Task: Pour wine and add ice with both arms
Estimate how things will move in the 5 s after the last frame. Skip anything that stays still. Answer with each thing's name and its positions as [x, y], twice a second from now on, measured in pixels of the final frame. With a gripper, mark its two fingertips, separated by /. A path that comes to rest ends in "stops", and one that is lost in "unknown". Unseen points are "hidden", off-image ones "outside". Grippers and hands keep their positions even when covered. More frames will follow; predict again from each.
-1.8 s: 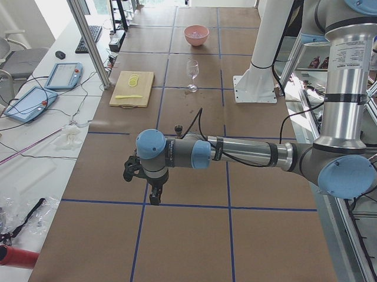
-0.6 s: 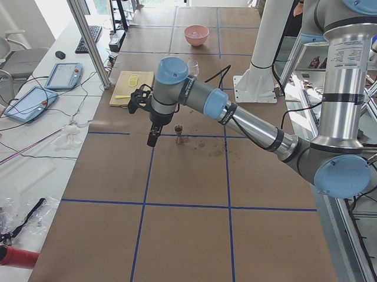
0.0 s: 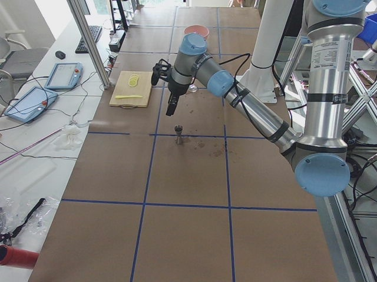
robot's left gripper: [168, 116]/[172, 100] [184, 120]/[185, 104] [194, 125]/[194, 111] [197, 129]/[197, 116] [191, 137]/[191, 125] [188, 139]/[188, 127] [186, 140]/[185, 128] [181, 140]/[180, 128] [178, 141]/[177, 130] [176, 140]/[176, 132] [176, 140]/[175, 133]

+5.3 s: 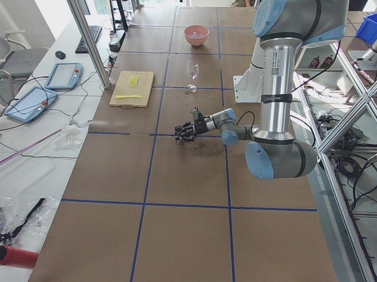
steel jigger: [178, 135] [175, 128] [172, 121] [171, 109] [169, 97] [170, 85] [174, 74] [180, 69] [187, 65] [191, 64] [192, 65]
robot's left gripper: [176, 139]/[175, 134] [174, 137]/[173, 134] [168, 125]/[168, 123] [166, 114]/[166, 111] [164, 103]/[164, 100] [166, 86]/[167, 84] [170, 77]/[171, 75] [173, 71]/[174, 69] [182, 67]/[184, 66] [187, 68]/[188, 67] [188, 67]/[189, 67]

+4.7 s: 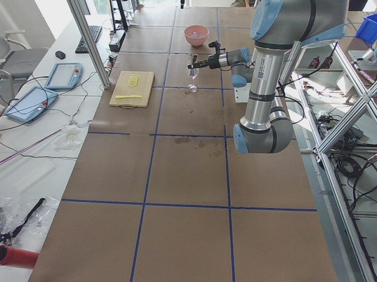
steel jigger: [193, 65] [192, 64] [191, 64] [191, 64] [190, 64] [190, 64] [190, 63] [189, 63] [189, 65] [186, 72] [184, 79]
robot's left gripper: [188, 68]/[189, 67] [188, 66]/[189, 67] [188, 66]/[189, 67] [187, 65]/[188, 67] [187, 64]/[188, 66] [186, 64]/[187, 66] [185, 64]/[186, 67] [185, 65]/[186, 67] [185, 64]/[186, 67] [182, 63]/[182, 66] [178, 75]/[179, 77]

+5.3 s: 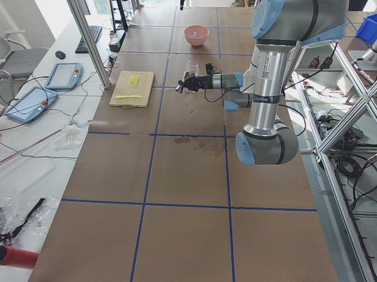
steel jigger: [183, 83] [184, 93] [185, 103] [186, 112] [186, 116] [186, 120] [186, 122] stops
robot's left gripper: [178, 83]/[179, 85] [179, 96]/[180, 98] [180, 107]/[182, 107] [181, 116]/[182, 115] [181, 122]/[182, 121] [180, 123]/[182, 122] [180, 124]/[182, 123] [180, 124]/[182, 123] [180, 124]/[182, 123] [180, 123]/[182, 122] [180, 128]/[182, 126]
robot's right gripper: [182, 12]/[183, 7] [182, 13]/[183, 8] [183, 15]/[184, 10] [187, 21]/[187, 15] [193, 28]/[192, 22] [195, 34]/[194, 29] [196, 37]/[195, 32] [196, 37]/[195, 33] [195, 37]/[195, 35] [195, 35]/[194, 34] [193, 32]/[192, 30]

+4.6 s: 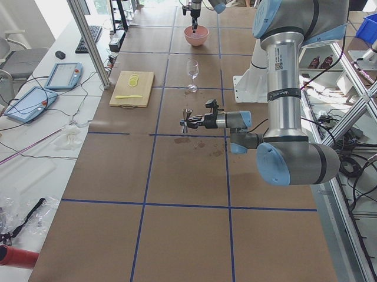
steel jigger: [186, 122] [185, 125] [185, 128] [185, 130] stops
robot's left gripper: [180, 123]/[182, 122] [181, 130]/[182, 128] [180, 133]/[181, 130] [180, 132]/[181, 130] [181, 134]/[181, 131] [181, 135]/[182, 132] [182, 134]/[183, 131] [182, 138]/[185, 127] [185, 138]/[189, 127] [189, 140]/[194, 129] [197, 143]/[201, 130]
robot's right gripper: [194, 35]/[194, 33] [193, 31]/[192, 30] [191, 28]/[190, 26] [190, 26]/[190, 25] [189, 25]/[189, 24] [189, 25]/[189, 24] [189, 25]/[189, 24] [188, 25]/[188, 24] [188, 24]/[188, 24] [187, 27]/[188, 27] [189, 33]/[190, 33]

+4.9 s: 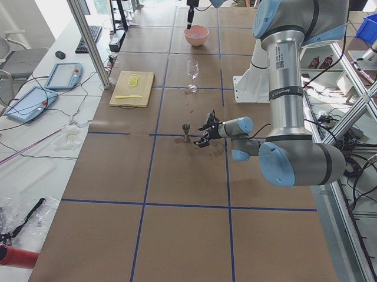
robot's left gripper: [194, 143]/[199, 130] [204, 140]/[209, 127] [211, 131]/[214, 117] [213, 126]/[216, 112] [214, 121]/[216, 108] [214, 118]/[216, 104] [197, 114]/[201, 101] [171, 111]/[178, 98] [145, 129]/[155, 118] [136, 143]/[146, 129] [137, 165]/[147, 149]
robot's right gripper: [189, 31]/[189, 31] [193, 40]/[193, 40] [196, 54]/[196, 53] [194, 60]/[194, 59] [192, 61]/[193, 60] [192, 60]/[192, 58] [188, 53]/[189, 50] [179, 43]/[179, 38] [171, 35]/[170, 29] [169, 24]/[167, 17] [173, 11]/[170, 6]

